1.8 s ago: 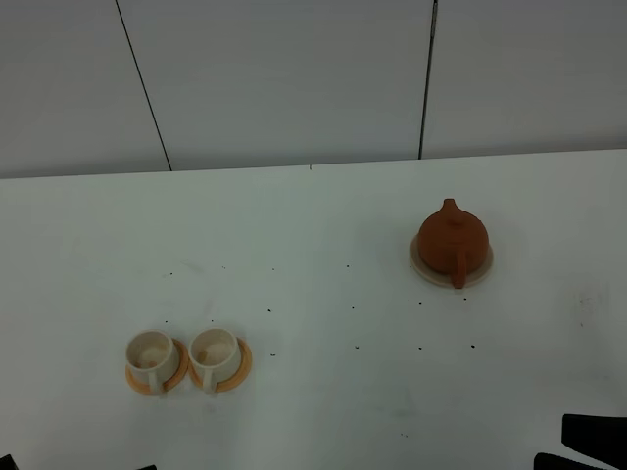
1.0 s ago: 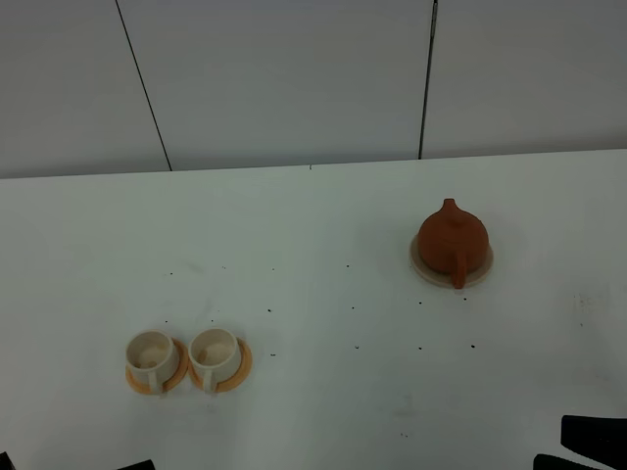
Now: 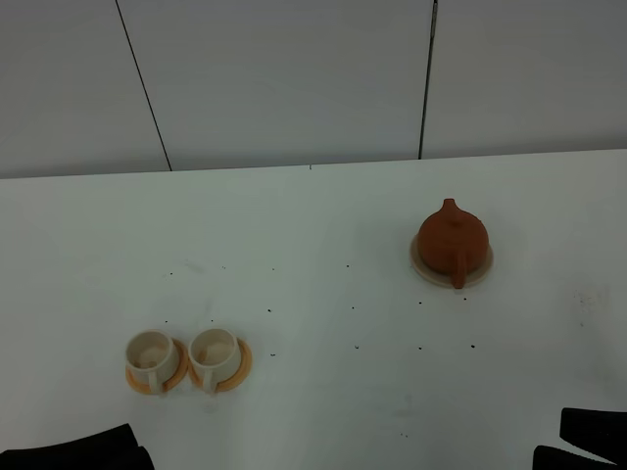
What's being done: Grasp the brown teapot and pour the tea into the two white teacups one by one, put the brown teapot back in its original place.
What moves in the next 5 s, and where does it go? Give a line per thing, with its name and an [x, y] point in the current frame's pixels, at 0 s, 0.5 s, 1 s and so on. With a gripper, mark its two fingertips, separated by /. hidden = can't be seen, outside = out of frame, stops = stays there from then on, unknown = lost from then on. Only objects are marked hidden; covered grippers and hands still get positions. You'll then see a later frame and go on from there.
left gripper: [131, 432]/[150, 457] [139, 445]/[155, 465] [144, 453]/[159, 468] [145, 454]/[160, 468] [147, 457]/[162, 468] [143, 448]/[159, 468] [139, 439]/[156, 465] [136, 434]/[154, 464] outside outside outside

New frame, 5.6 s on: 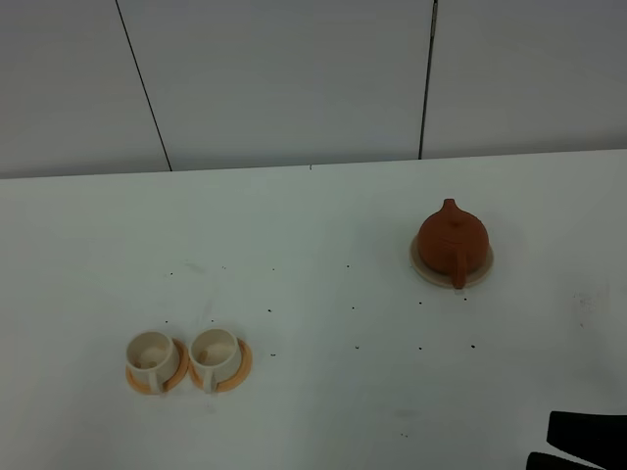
right gripper: [527, 465]/[549, 427] [527, 465]/[549, 427] [535, 431]/[561, 397] [526, 429]/[551, 407] [507, 328]/[519, 304] [490, 268]/[500, 245] [477, 258]/[496, 244] [464, 248]/[492, 242] [457, 249]/[488, 247] [454, 256]/[484, 255] [450, 264]/[481, 262]

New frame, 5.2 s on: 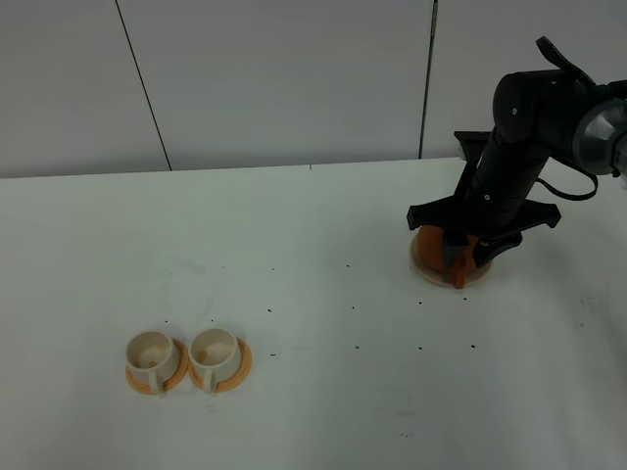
right gripper: [449, 266]/[479, 265] [450, 272]/[480, 270] [448, 276]/[478, 275] [449, 274]/[474, 273] [452, 273]/[472, 272] [456, 273]/[469, 271] [457, 272]/[469, 270] [457, 272]/[469, 270] [457, 272]/[470, 270] [460, 272]/[472, 270] [460, 265]/[473, 261]

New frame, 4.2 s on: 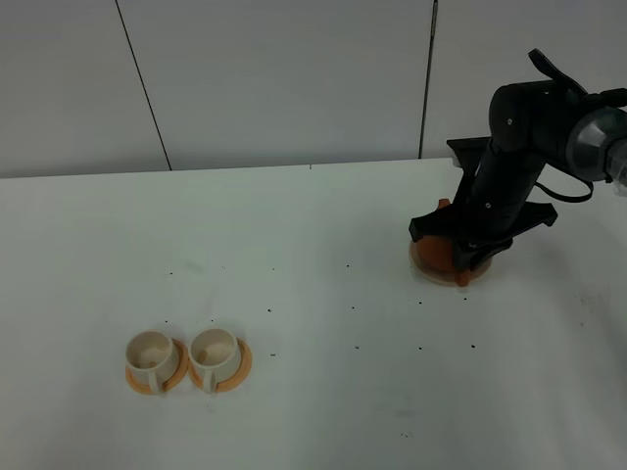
brown teapot: [452, 241] [451, 243] [447, 231] [442, 217] [388, 226] [330, 256] [283, 277] [255, 284] [227, 295] [199, 312] [192, 323]
right gripper: [458, 271]/[471, 269] [460, 273]/[473, 270] [460, 259]/[473, 256] [459, 246]/[472, 242] [421, 251]/[431, 247] [364, 285]/[374, 276] [313, 315]/[325, 300] [279, 328]/[291, 310] [248, 342]/[260, 322] [223, 359]/[235, 338] [215, 369]/[227, 347]

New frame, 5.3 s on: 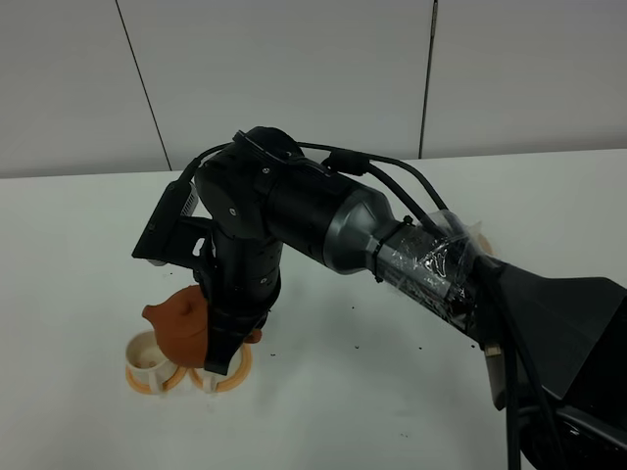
brown teapot: [194, 327] [192, 320] [187, 301] [190, 300] [194, 303] [192, 303] [191, 305] [189, 309] [184, 309] stops
right gripper: [216, 372]/[228, 350] [215, 375]/[226, 345] [214, 360]/[223, 326] [219, 362]/[226, 324] [220, 369]/[227, 329] [218, 373]/[225, 332] [218, 377]/[224, 334] [218, 381]/[223, 338] [214, 385]/[219, 340] stops

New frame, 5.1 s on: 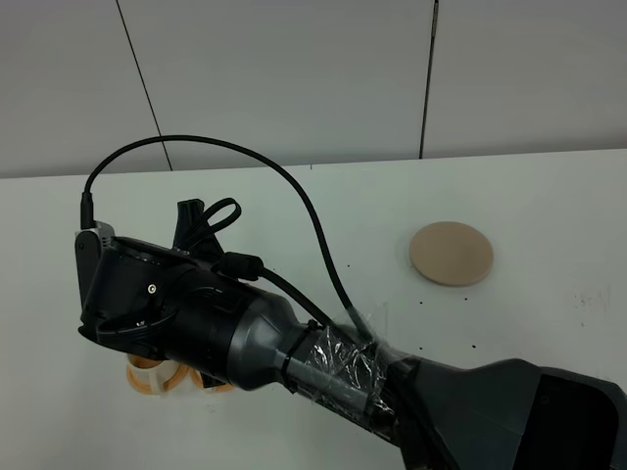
right gripper: [216, 386]/[218, 341] [217, 383]/[220, 338] [220, 379]/[223, 334] [223, 375]/[225, 330] [223, 376]/[225, 331] [220, 379]/[223, 334] [217, 384]/[220, 339] [214, 388]/[217, 343] stops

